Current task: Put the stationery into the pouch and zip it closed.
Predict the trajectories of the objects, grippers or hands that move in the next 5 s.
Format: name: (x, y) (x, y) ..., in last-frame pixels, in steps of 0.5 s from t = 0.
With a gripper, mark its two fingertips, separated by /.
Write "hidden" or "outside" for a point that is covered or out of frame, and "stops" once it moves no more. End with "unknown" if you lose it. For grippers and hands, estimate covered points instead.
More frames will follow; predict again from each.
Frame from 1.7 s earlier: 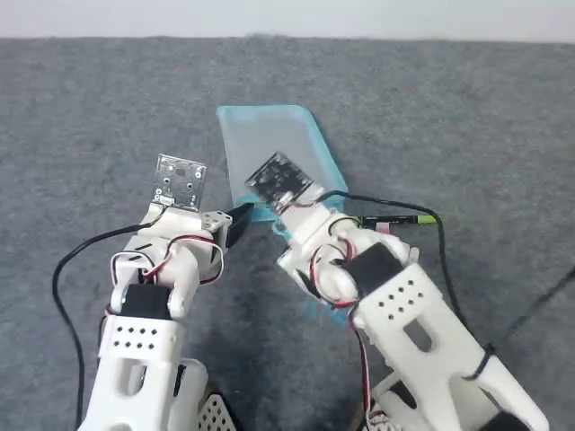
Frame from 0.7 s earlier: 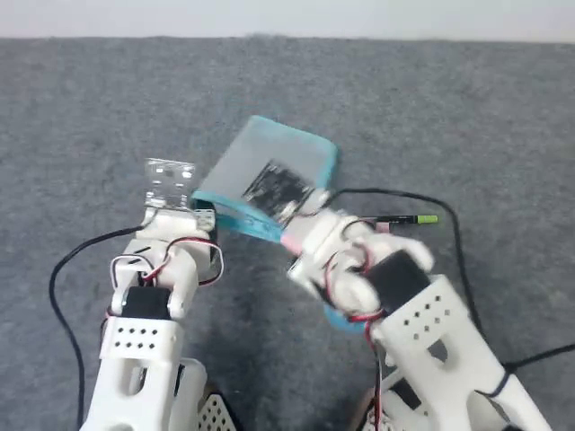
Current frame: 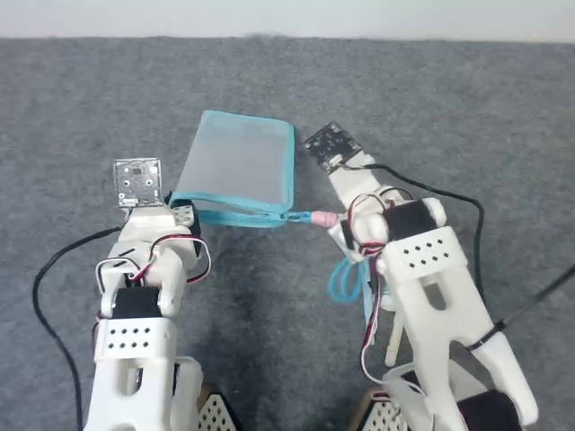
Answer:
blue-edged mesh zip pouch: (238, 169) (234, 169) (224, 169) (214, 168) (214, 168) (214, 168) (215, 168) (217, 167) (254, 166) (264, 167) (260, 168)
white and cream pen: (402, 309) (402, 309) (402, 309) (403, 309) (412, 292) (425, 259) (426, 244) (421, 238) (381, 245) (322, 251) (313, 224)
left gripper: (172, 193)/(179, 198) (167, 193)/(174, 198) (158, 194)/(166, 198) (150, 195)/(158, 198) (150, 195)/(158, 198) (150, 195)/(158, 198) (151, 195)/(159, 198) (155, 194)/(163, 198) (196, 194)/(204, 199) (206, 195)/(213, 201) (201, 195)/(208, 200)
right gripper: (345, 223)/(354, 219) (370, 223)/(380, 220) (391, 236)/(409, 234) (400, 263)/(427, 264) (406, 269)/(427, 271) (418, 240)/(432, 239) (420, 235)/(435, 235) (416, 252)/(429, 251) (385, 260)/(396, 254) (327, 264)/(337, 255) (309, 229)/(320, 221)

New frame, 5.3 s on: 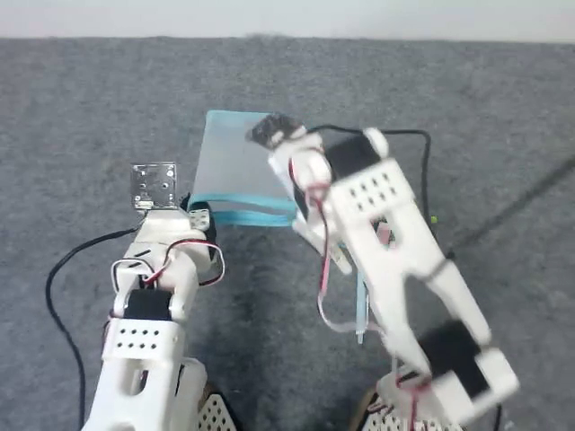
blue-edged mesh zip pouch: (249, 168) (231, 169) (230, 168) (230, 168) (230, 168) (231, 168) (239, 166) (250, 165) (252, 165) (252, 165) (261, 164)
white and cream pen: (313, 221) (355, 254) (460, 237) (464, 240) (463, 243) (436, 245) (324, 254) (310, 225) (305, 231) (307, 238) (296, 205)
left gripper: (189, 195)/(196, 199) (167, 195)/(174, 199) (167, 195)/(174, 199) (167, 195)/(174, 199) (167, 195)/(174, 199) (169, 195)/(176, 199) (180, 194)/(187, 199) (195, 194)/(202, 199) (198, 194)/(205, 199) (198, 194)/(205, 199) (209, 195)/(216, 201)
right gripper: (308, 224)/(319, 217) (353, 264)/(365, 258) (455, 249)/(467, 248) (461, 260)/(482, 260) (462, 265)/(476, 264) (439, 265)/(451, 261) (344, 279)/(353, 270) (318, 241)/(328, 232) (323, 255)/(333, 246) (321, 257)/(330, 248) (305, 226)/(318, 216)

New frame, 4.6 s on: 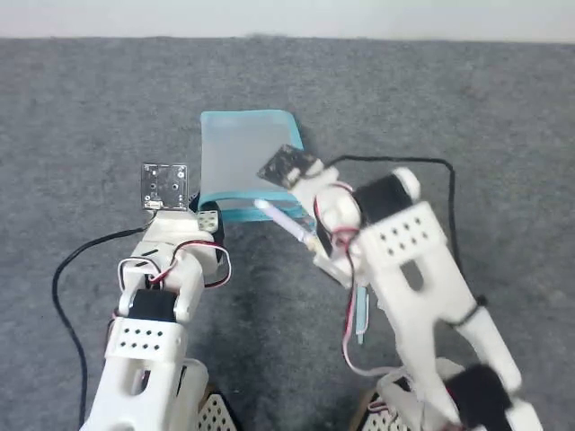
blue-edged mesh zip pouch: (252, 165) (263, 164) (268, 164) (250, 169) (243, 171) (243, 171) (243, 171) (243, 171) (243, 171) (257, 168) (269, 169)
white and cream pen: (307, 239) (294, 197) (278, 163) (255, 159) (245, 157) (245, 157) (245, 157) (245, 157) (245, 157) (255, 156) (269, 156)
green and white glue stick: (391, 276) (391, 276) (391, 276) (391, 276) (391, 276) (410, 266) (416, 250) (416, 246) (404, 232) (326, 260) (296, 239)
left gripper: (198, 194)/(205, 199) (212, 195)/(219, 201) (217, 196)/(224, 202) (189, 195)/(196, 201) (178, 195)/(185, 200) (178, 195)/(185, 200) (178, 195)/(185, 200) (178, 195)/(185, 200) (179, 195)/(186, 200) (200, 196)/(207, 201) (214, 196)/(221, 202)
right gripper: (320, 256)/(329, 247) (302, 219)/(316, 208) (300, 195)/(319, 185) (361, 229)/(386, 226) (380, 260)/(407, 261) (399, 258)/(420, 258) (405, 242)/(428, 242) (406, 253)/(427, 252) (398, 244)/(417, 239) (329, 274)/(343, 263) (297, 253)/(313, 242)

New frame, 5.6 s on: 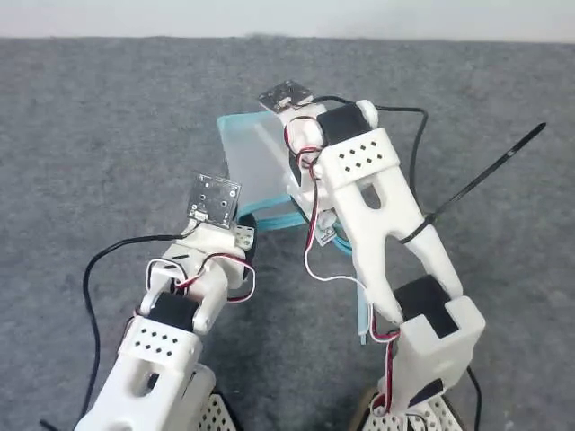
blue-edged mesh zip pouch: (274, 166) (274, 164) (269, 172) (261, 173) (261, 173) (261, 173) (261, 173) (261, 173) (261, 173) (270, 170) (281, 170)
white and cream pen: (277, 154) (276, 152) (278, 155) (273, 157) (273, 157) (273, 157) (273, 157) (273, 157) (273, 157) (280, 152) (287, 149)
green and white glue stick: (300, 191) (289, 184) (257, 140) (254, 141) (254, 141) (254, 141) (254, 141) (254, 141) (254, 141) (259, 139) (265, 139)
black and green marker: hidden hidden (381, 220) (381, 220) (381, 220) (396, 215) (415, 210) (434, 204) (380, 218) (325, 261) (318, 225)
left gripper: (239, 205)/(247, 212) (241, 204)/(249, 211) (206, 201)/(213, 207) (194, 199)/(201, 206) (194, 199)/(201, 206) (194, 199)/(201, 206) (194, 199)/(201, 206) (194, 199)/(201, 206) (194, 199)/(201, 206) (209, 196)/(217, 202) (226, 198)/(234, 204)
right gripper: (298, 203)/(314, 192) (296, 199)/(314, 185) (334, 189)/(357, 180) (401, 224)/(426, 220) (414, 231)/(420, 210) (423, 230)/(427, 211) (431, 227)/(438, 215) (439, 224)/(449, 219) (409, 255)/(418, 247) (360, 290)/(367, 281) (342, 253)/(350, 245)

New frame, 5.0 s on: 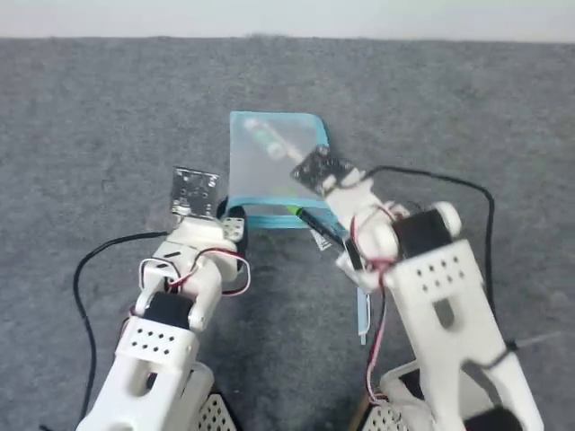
white and cream pen: (287, 149) (301, 153) hidden (286, 157) stops
green and white glue stick: (265, 139) (279, 142) hidden (267, 141) stops
black and green marker: (318, 225) (303, 200) (281, 172) (268, 162) stops
light blue pen: (362, 285) (362, 285) (362, 285) (362, 285) (362, 285) (362, 284) (362, 282) (389, 266) (445, 221) (460, 233) (461, 235)
small pink eraser: hidden hidden (373, 244) (373, 244) hidden hidden (373, 244) hidden (402, 235) stops
left gripper: (226, 198)/(234, 204) (242, 200)/(249, 207) (229, 198)/(236, 205) (208, 196)/(215, 202) stops
right gripper: (342, 253)/(350, 245) (309, 225)/(320, 215) (306, 215)/(323, 203) (342, 230)/(363, 222) (356, 268)/(377, 261) (353, 276)/(373, 270) (353, 297)/(367, 292) (385, 273)/(397, 270) (439, 225)/(451, 224) (453, 233)/(469, 232) (460, 252)/(475, 249)

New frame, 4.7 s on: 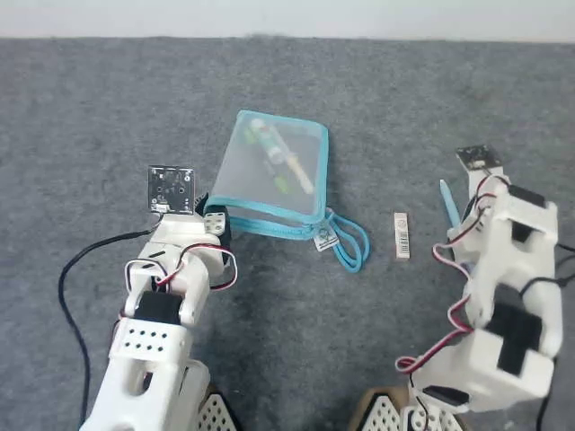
blue-edged mesh zip pouch: (273, 174) (273, 174) (275, 174) (278, 173) (278, 173) (273, 170) (268, 167) (263, 165) stops
white and cream pen: (286, 157) (286, 157) (288, 156) (290, 155) (290, 155) (284, 152) (275, 149) (268, 146) stops
green and white glue stick: (267, 141) (267, 141) (268, 141) (269, 141) (269, 141) (262, 138) (251, 136) (242, 135) stops
black and green marker: (268, 162) (268, 162) (269, 161) (270, 161) (270, 161) (266, 158) (257, 154) (248, 152) stops
light blue pen: (460, 233) (461, 235) (441, 229) (421, 223) (330, 251) (301, 214) (288, 197) (281, 191) (284, 192) (275, 186) (270, 182)
right gripper: (456, 247)/(475, 245) (463, 256)/(474, 252) (447, 254)/(459, 249) (432, 251)/(443, 245) (359, 276)/(367, 267) (314, 231)/(322, 222) (291, 201)/(304, 190) (284, 191)/(301, 179) (303, 214)/(313, 206) (298, 214)/(307, 207) (353, 223)/(364, 218)

